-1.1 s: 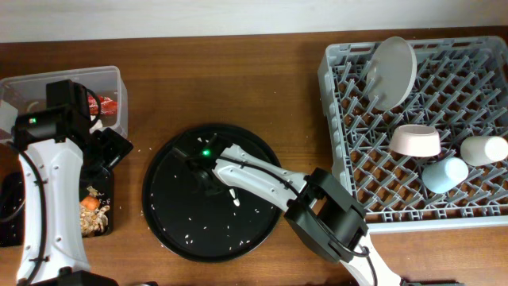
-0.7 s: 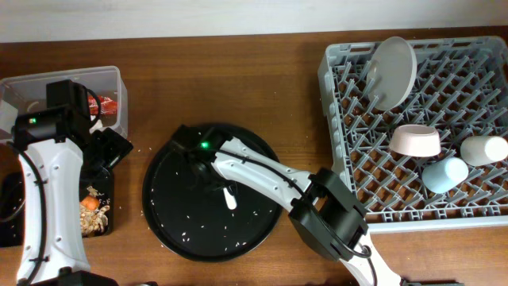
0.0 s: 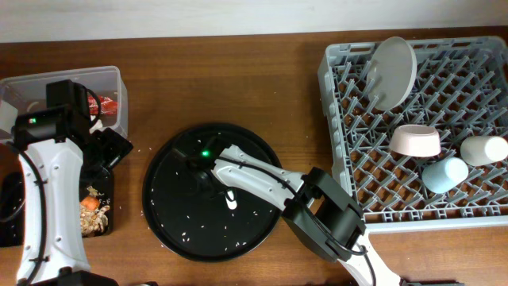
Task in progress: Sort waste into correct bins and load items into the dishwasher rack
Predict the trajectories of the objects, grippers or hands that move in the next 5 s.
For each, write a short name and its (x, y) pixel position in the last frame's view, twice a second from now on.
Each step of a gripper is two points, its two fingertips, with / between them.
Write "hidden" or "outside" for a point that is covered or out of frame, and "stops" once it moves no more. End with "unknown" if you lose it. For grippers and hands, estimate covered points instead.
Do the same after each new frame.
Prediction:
white plastic fork: (223, 184) (219, 185) (217, 187) (240, 171) (309, 108) (357, 91) (343, 110) stops
robot's right gripper: (218, 187)/(232, 182) (221, 184)/(223, 183) (220, 184)/(221, 184) (236, 176)/(237, 176) (326, 103)/(327, 103) (357, 91)/(358, 91) (342, 106)/(364, 108) (363, 143)/(387, 147) (341, 203)/(383, 216) (333, 201)/(374, 215) (325, 185)/(358, 185)

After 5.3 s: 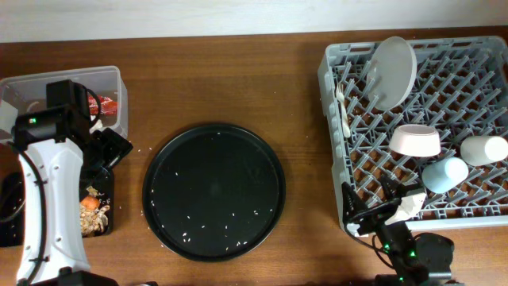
robot's left gripper: (89, 191)/(121, 157) (89, 191)/(121, 157) (89, 191)/(121, 157) (89, 191)/(122, 157) (93, 184)/(126, 153) (139, 182)/(176, 174) (139, 188)/(179, 186) (129, 183)/(172, 181) stops
robot's right gripper: (345, 182)/(381, 175) (358, 172)/(395, 172) stops

